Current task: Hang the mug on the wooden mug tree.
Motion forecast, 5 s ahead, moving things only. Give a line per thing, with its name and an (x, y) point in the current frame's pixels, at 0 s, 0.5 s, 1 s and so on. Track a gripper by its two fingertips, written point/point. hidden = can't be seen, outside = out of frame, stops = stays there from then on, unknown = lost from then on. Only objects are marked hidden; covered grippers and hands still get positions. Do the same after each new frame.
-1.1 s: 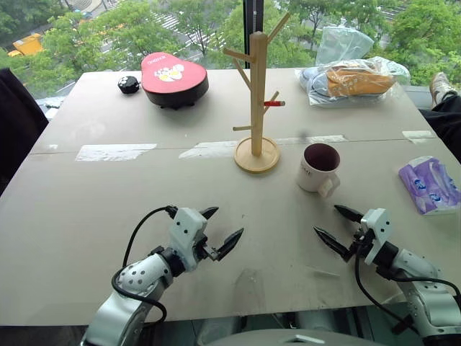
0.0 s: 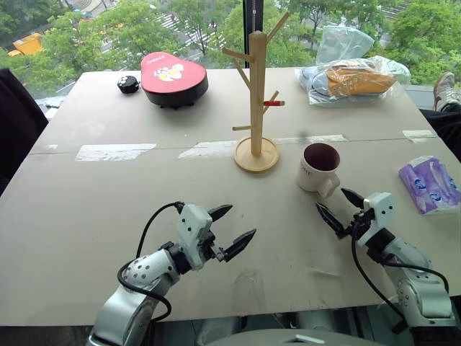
pale pink mug with dark interior: (318, 169) (317, 172) (315, 175) (318, 172) (315, 147) (286, 129) (272, 120) (273, 120) (275, 123) (272, 125) (269, 128)
left gripper: (233, 205)/(256, 229) (242, 195)/(263, 224) (248, 185)/(267, 218) (244, 178)/(266, 209) (225, 154)/(254, 177) (194, 129)/(230, 147) (202, 134)/(235, 151) (213, 140)/(243, 159) (215, 144)/(245, 163) (215, 149)/(245, 166) (214, 153)/(245, 170)
right gripper: (341, 188)/(316, 203) (349, 177)/(322, 189) (353, 170)/(329, 180) (341, 164)/(335, 169) (331, 124)/(330, 131) (292, 95)/(292, 102) (278, 69)/(277, 92) (283, 51)/(280, 92) (297, 53)/(291, 96) (312, 63)/(303, 103) (327, 72)/(315, 109)

